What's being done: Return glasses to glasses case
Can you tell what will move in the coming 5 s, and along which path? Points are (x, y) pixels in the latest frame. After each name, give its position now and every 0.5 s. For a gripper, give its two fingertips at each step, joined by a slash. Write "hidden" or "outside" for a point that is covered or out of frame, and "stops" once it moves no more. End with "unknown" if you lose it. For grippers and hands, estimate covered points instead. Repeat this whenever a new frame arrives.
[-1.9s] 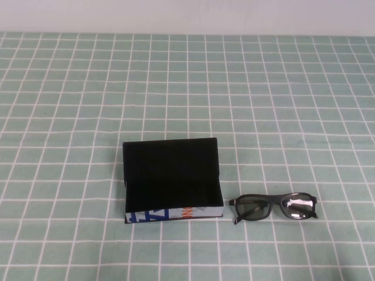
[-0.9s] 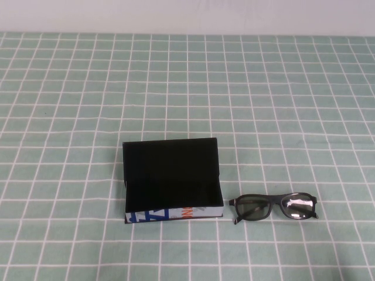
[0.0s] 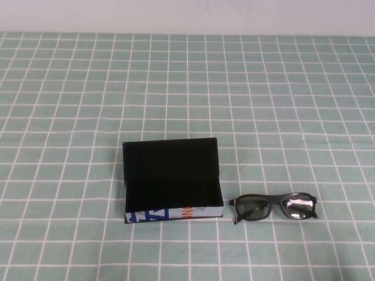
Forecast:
robot's left gripper: outside outside outside outside outside outside outside outside outside (22, 160)/(22, 160) (25, 160)/(25, 160)
robot's right gripper: outside outside outside outside outside outside outside (371, 91)/(371, 91) (298, 153)/(298, 153) (266, 195)/(269, 183) (269, 196)/(272, 182)

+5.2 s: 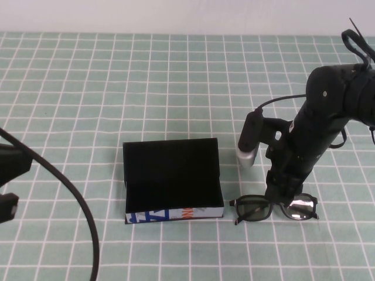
black-framed glasses: (274, 207) (274, 207) (274, 207) (273, 201) (258, 168) (214, 150) (173, 179) (175, 184) (176, 192) (173, 198) (173, 198)
robot's left gripper: (26, 160)/(26, 160) (26, 160)/(26, 160) (26, 159)/(26, 159) (28, 158)/(28, 158) (30, 158)/(30, 158) (30, 158)/(30, 158) (29, 158)/(29, 158) (29, 161)/(29, 161) (29, 161)/(29, 161) (30, 161)/(30, 161) (97, 186)/(97, 186)
robot's right gripper: (270, 197)/(272, 183) (271, 203)/(273, 189) (269, 204)/(271, 193) (272, 201)/(272, 198) (256, 156)/(256, 156) (213, 146)/(213, 146) (174, 175)/(174, 174) (176, 176)/(176, 176) (176, 184)/(176, 182) (178, 183)/(177, 172) (179, 124)/(179, 123)

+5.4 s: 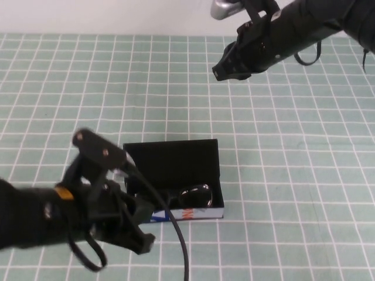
black glasses case with printed side: (173, 181) (173, 181) (173, 181) (172, 187) (172, 202) stops
robot's left gripper: (148, 209)/(148, 209) (150, 229)/(150, 229) (146, 226)/(146, 226) (146, 225)/(146, 225) (145, 225)/(145, 225) (148, 232)/(148, 232) (148, 179)/(148, 179) (139, 237)/(139, 237) (111, 219)/(111, 219) (97, 180)/(97, 180) (97, 181)/(97, 181)
robot's right gripper: (218, 73)/(218, 73) (197, 111)/(197, 111) (189, 134)/(189, 134) (181, 150)/(181, 150) (166, 173)/(166, 173) (164, 188)/(164, 188) (189, 131)/(189, 131) outside outside outside outside

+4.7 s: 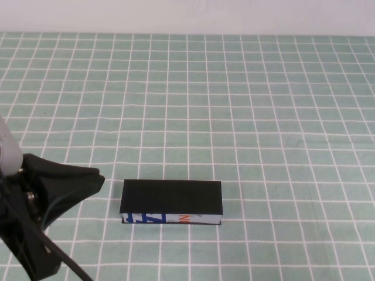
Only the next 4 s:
robot's left gripper: (97, 180)/(97, 180) (97, 181)/(97, 181) (90, 167)/(90, 167) outside outside outside stops

